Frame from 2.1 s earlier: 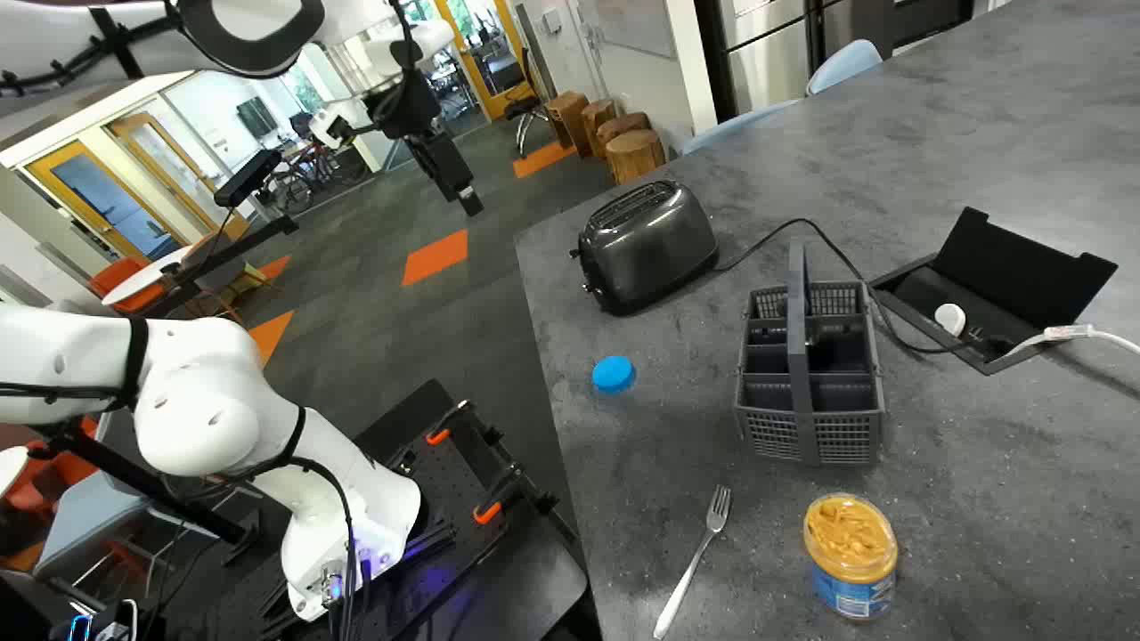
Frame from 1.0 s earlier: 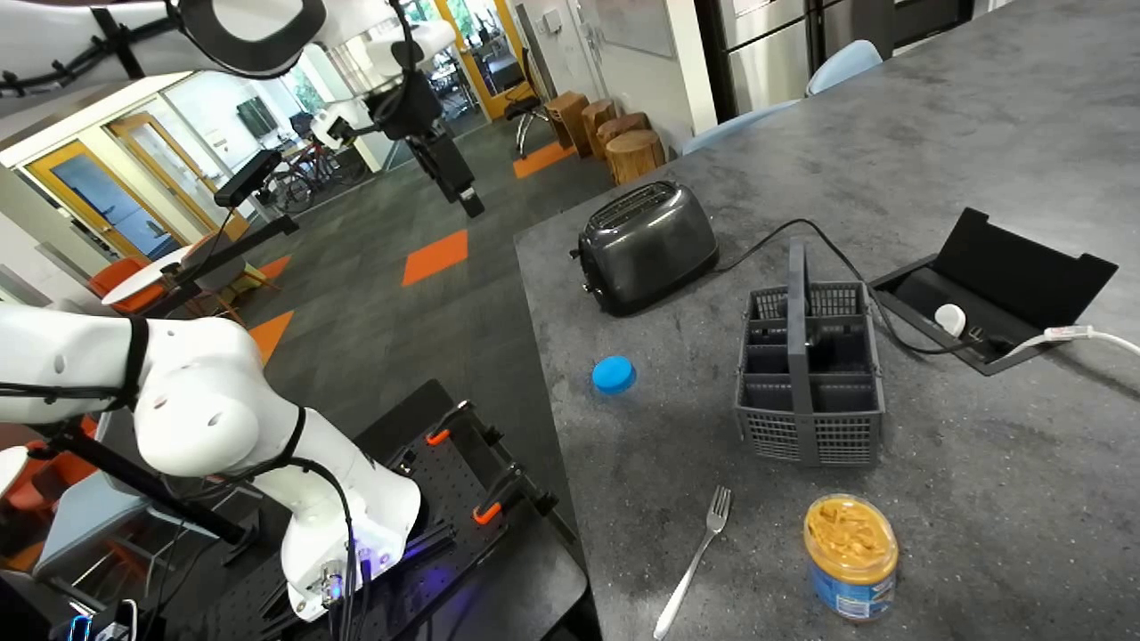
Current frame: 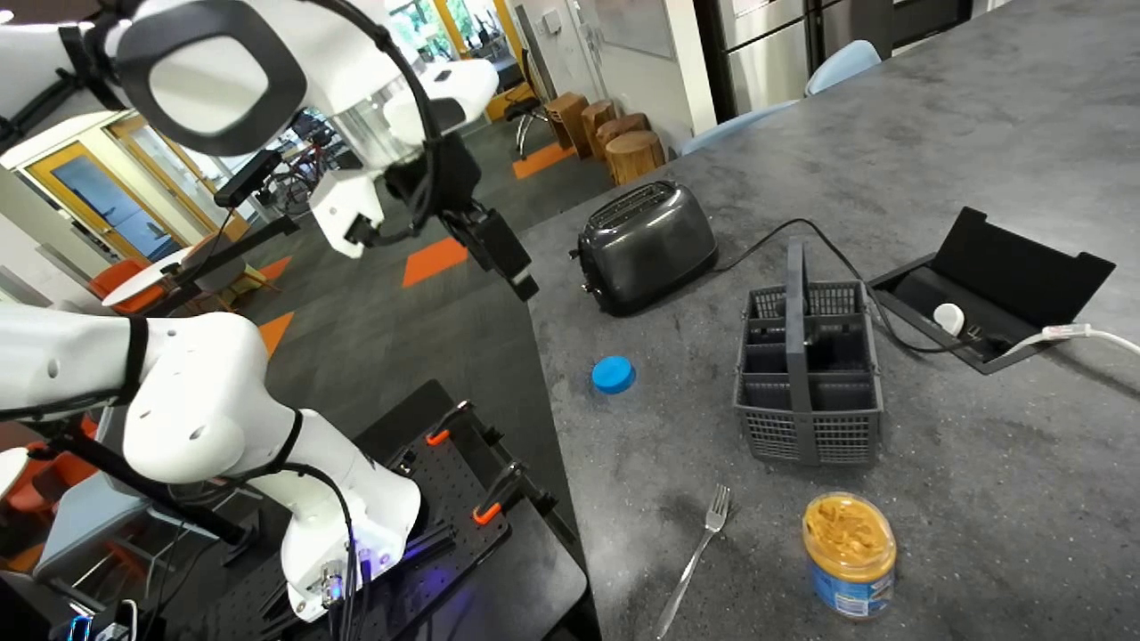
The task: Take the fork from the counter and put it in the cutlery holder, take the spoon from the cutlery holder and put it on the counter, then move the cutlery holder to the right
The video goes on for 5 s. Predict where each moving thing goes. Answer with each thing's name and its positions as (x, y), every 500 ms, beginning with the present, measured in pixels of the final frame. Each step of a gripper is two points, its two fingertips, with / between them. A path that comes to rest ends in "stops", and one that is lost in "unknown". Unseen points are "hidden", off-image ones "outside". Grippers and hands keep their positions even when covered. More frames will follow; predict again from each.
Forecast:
gripper: (533, 292)/(496, 266) (579, 394)/(525, 361) (591, 419)/(536, 385) (641, 471)/(583, 434) (687, 540)/(618, 505) (712, 540)/(637, 517) (708, 539)/(635, 516) (700, 522)/(633, 498) (712, 544)/(646, 514) (728, 564)/(661, 533) (727, 573)/(674, 549)

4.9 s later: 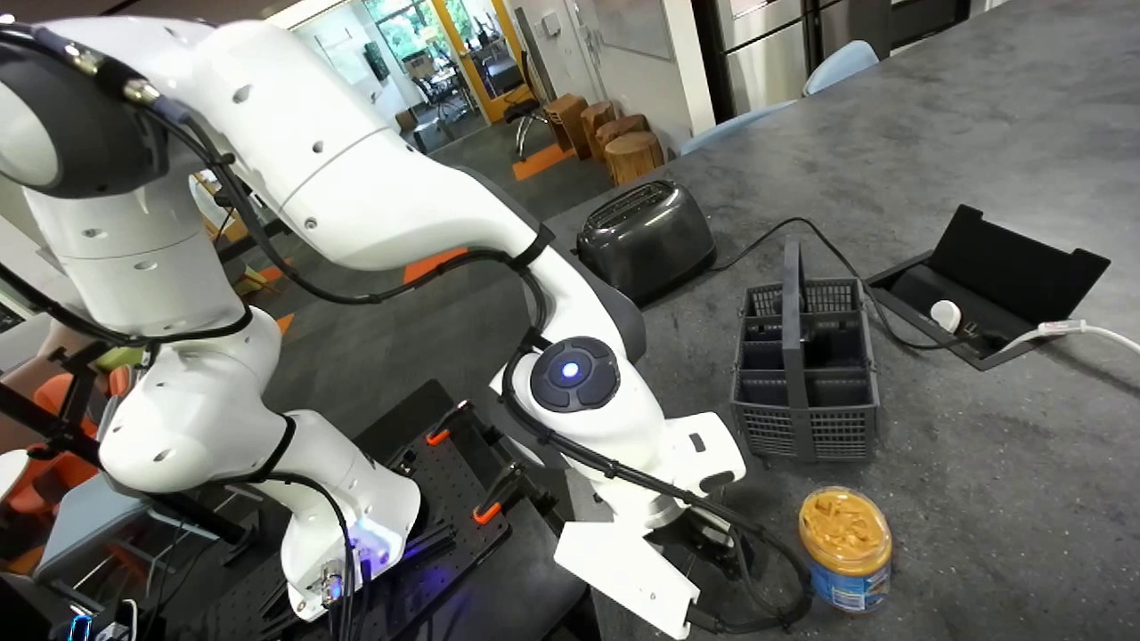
silver fork: hidden hidden hidden (678, 530) (654, 478) (639, 413) (621, 369) (610, 320) (596, 262) (600, 245) (606, 229)
gripper: (730, 573)/(667, 544) (715, 569)/(689, 557) (702, 561)/(696, 558) (678, 529)/(673, 527) (662, 486)/(656, 484) (646, 402)/(640, 401) (634, 381)/(629, 381) (618, 317)/(613, 317) (596, 258)/(592, 258) (592, 233)/(588, 234) (616, 229)/(612, 230)

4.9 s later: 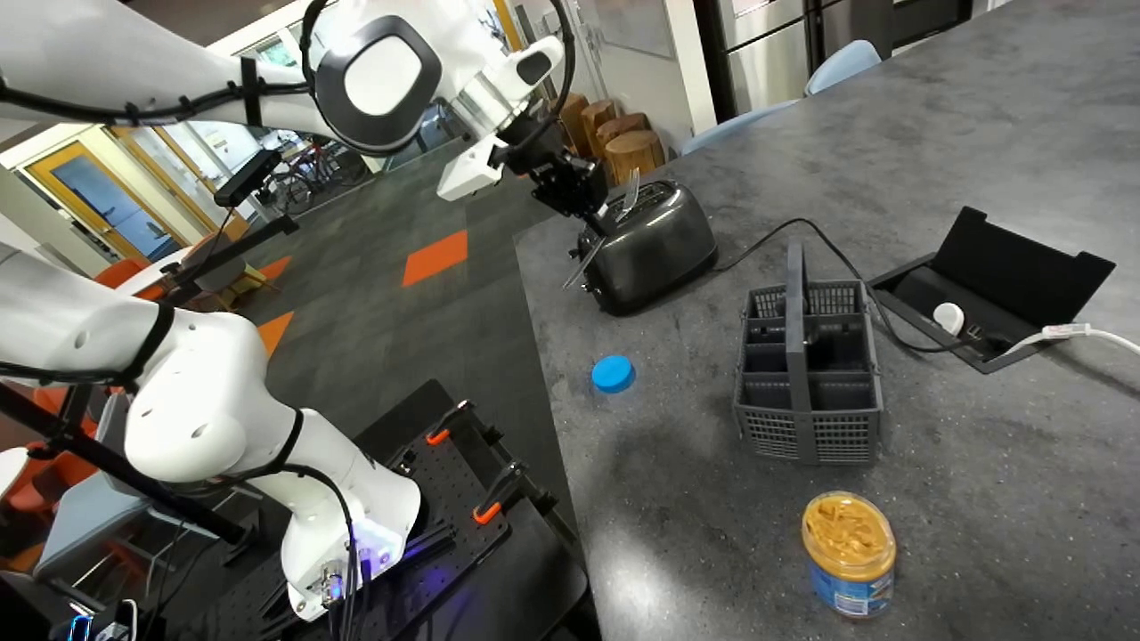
silver fork: (604, 230) (619, 226) (635, 222) (644, 210) (649, 191) (653, 172) (671, 222) (689, 259) (715, 287) (743, 295) (757, 289)
gripper: (612, 229)/(608, 230) (628, 240)/(626, 240) (637, 234)/(636, 235) (646, 189)/(646, 189) (651, 191)/(651, 191) (654, 173)/(654, 171) (680, 235)/(681, 231) (685, 252)/(685, 248) (712, 290)/(713, 287) (743, 302)/(744, 299) (756, 286)/(756, 283)

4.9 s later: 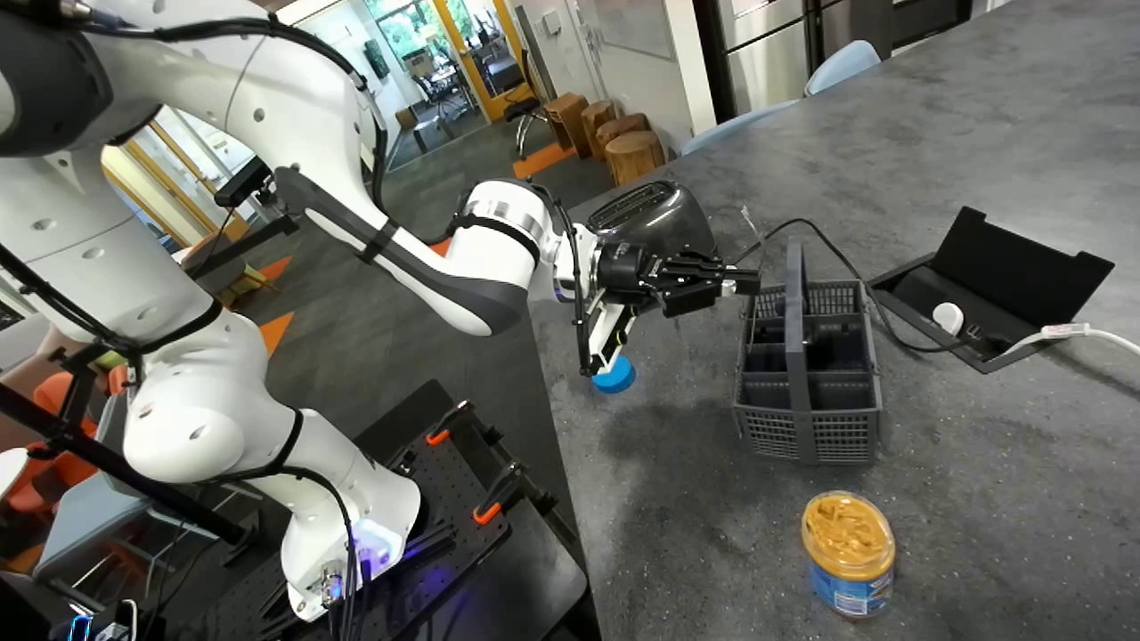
silver fork: (757, 287) (759, 305) (760, 323) (769, 356) (776, 386) (775, 397) stops
gripper: (756, 286)/(756, 283) (756, 298)/(756, 295) (758, 321)/(758, 318) (759, 345)/(760, 342) (754, 358)/(760, 335) (726, 336)/(734, 298) (732, 339)/(736, 298) (754, 337)/(763, 289) (753, 325)/(765, 277) (760, 322)/(772, 276) (765, 317)/(773, 274)

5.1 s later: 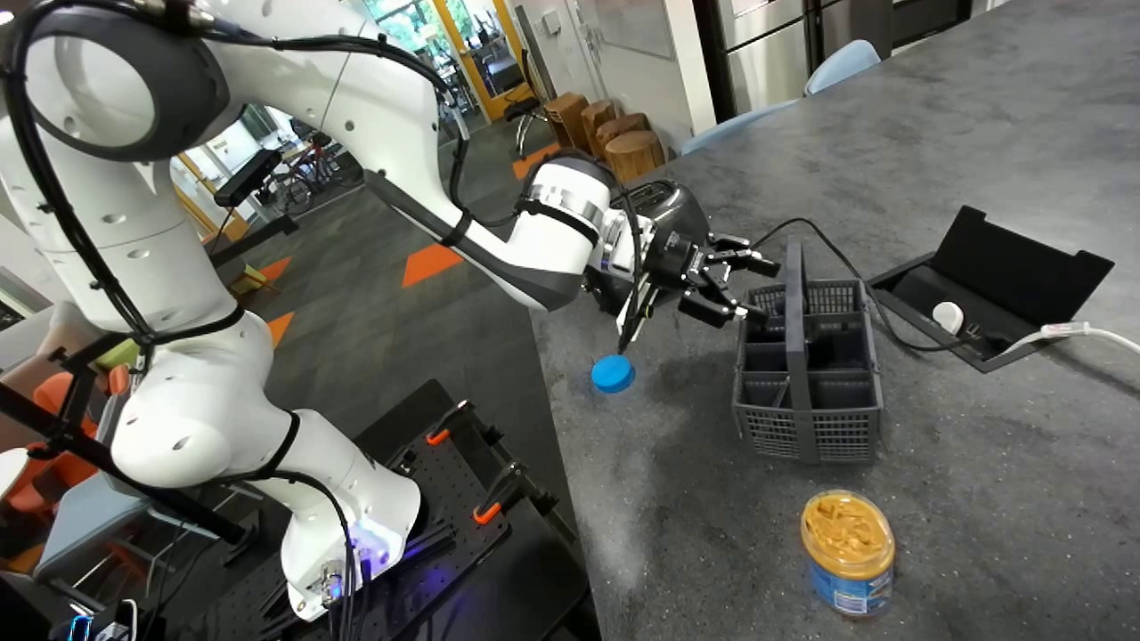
silver spoon: (794, 324) (794, 324) (794, 324) (794, 324) (794, 324) (792, 309) (786, 292) (758, 258) (731, 224) (703, 193) (674, 212)
gripper: (764, 317)/(773, 274) (760, 320)/(769, 278) (764, 321)/(776, 278) (777, 321)/(789, 288) (787, 307)/(789, 300) (780, 291)/(781, 289) (768, 278)/(768, 276) (753, 267)/(754, 265) (726, 221)/(726, 219) (689, 172)/(690, 170) (664, 199)/(664, 197)

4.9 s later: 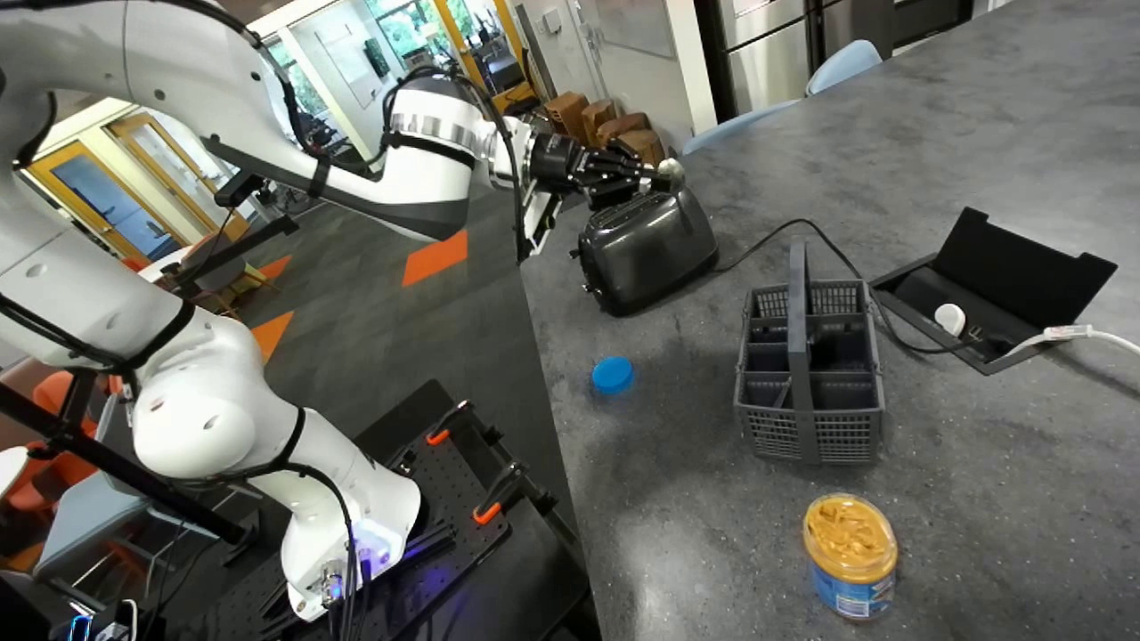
silver spoon: (679, 201) (661, 240) (661, 256) (662, 295) (673, 328) (689, 348) (695, 357) (689, 365) (678, 376) (667, 388) (664, 390)
gripper: (668, 184)/(668, 183) (657, 233)/(657, 231) (651, 248)/(651, 245) (653, 284)/(654, 281) (660, 327)/(660, 324) (674, 334)/(675, 332) (687, 348)/(688, 346) (696, 363)/(703, 348) (682, 361)/(696, 320) (673, 339)/(682, 295) (667, 305)/(671, 265)

